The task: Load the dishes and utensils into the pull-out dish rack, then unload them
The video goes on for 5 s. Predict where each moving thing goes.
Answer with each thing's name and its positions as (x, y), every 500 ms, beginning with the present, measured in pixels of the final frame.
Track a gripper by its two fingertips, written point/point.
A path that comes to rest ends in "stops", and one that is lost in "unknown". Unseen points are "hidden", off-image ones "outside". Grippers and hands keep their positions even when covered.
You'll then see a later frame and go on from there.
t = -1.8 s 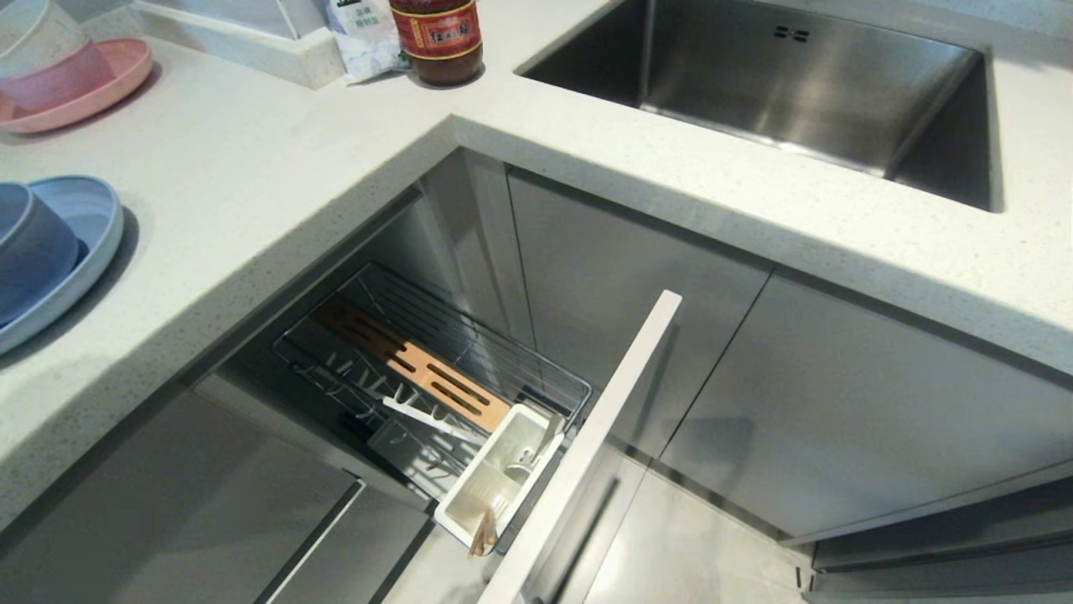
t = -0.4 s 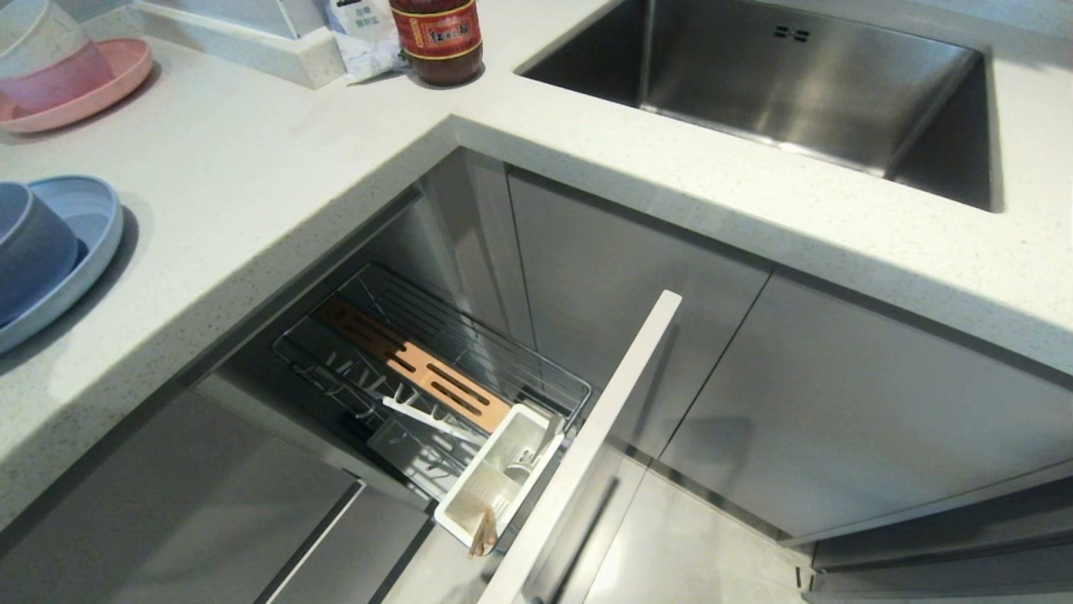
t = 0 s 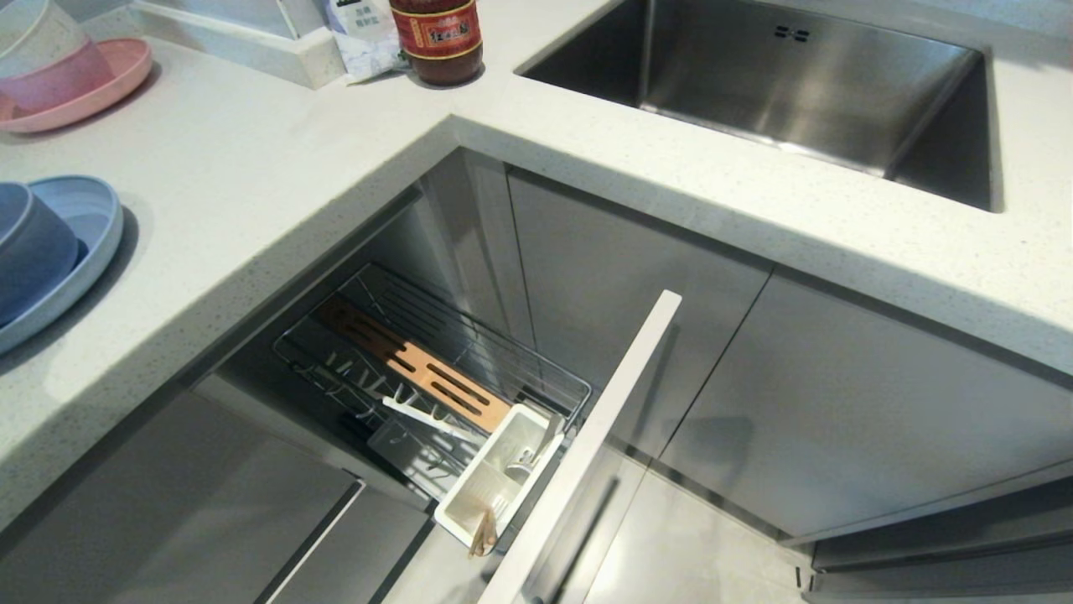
robot's left gripper: outside outside outside outside outside outside outside outside (439, 170)/(440, 168) (579, 420)/(581, 419) (611, 506)/(613, 506)

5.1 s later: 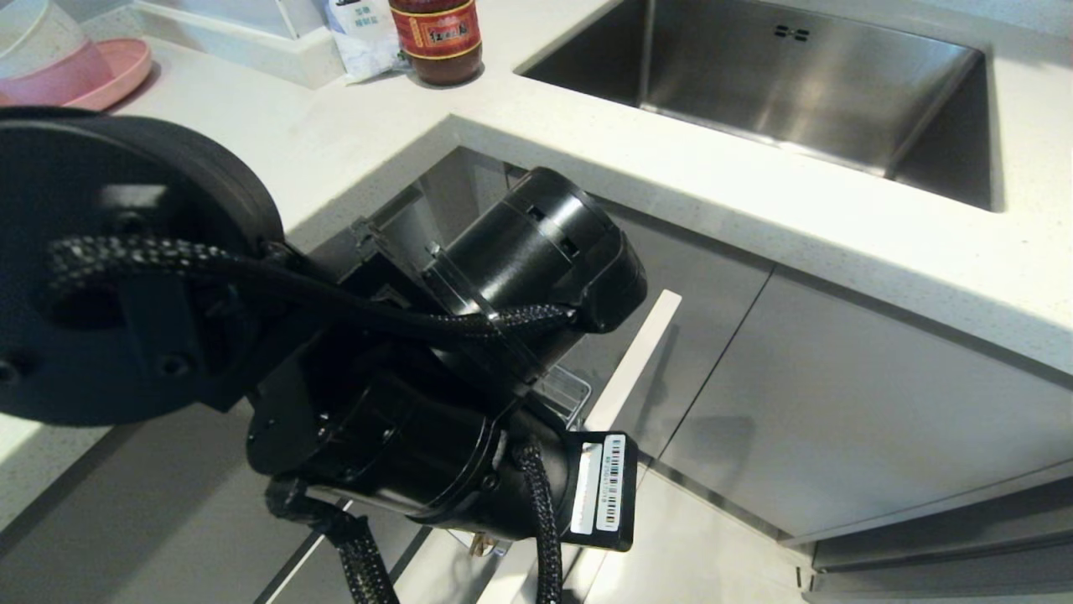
pull-out dish rack with grey front panel: (500, 446) (488, 438) (464, 419) (438, 395) (414, 374) (398, 361) (382, 348) (371, 340) stops
robot's left gripper: (608, 506)/(610, 506) (576, 481)/(578, 481) (532, 441)/(534, 441) (477, 399)/(479, 399) (426, 370)/(428, 370) (385, 351)/(387, 350) (335, 321)/(337, 321) (333, 321)/(335, 321) (342, 321)/(344, 321) (339, 246)/(341, 246) (143, 97)/(145, 97)

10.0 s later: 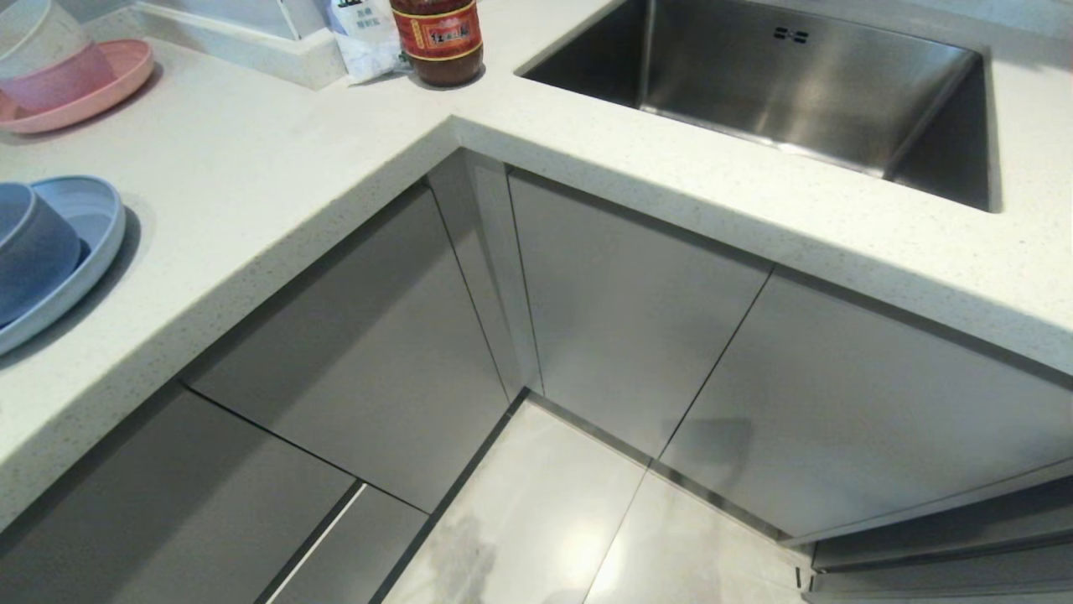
pull-out dish rack with grey front panel: (367, 337) (367, 337) (386, 357) (405, 384) (421, 414) (431, 434) (438, 459) (445, 484) (450, 501) stops

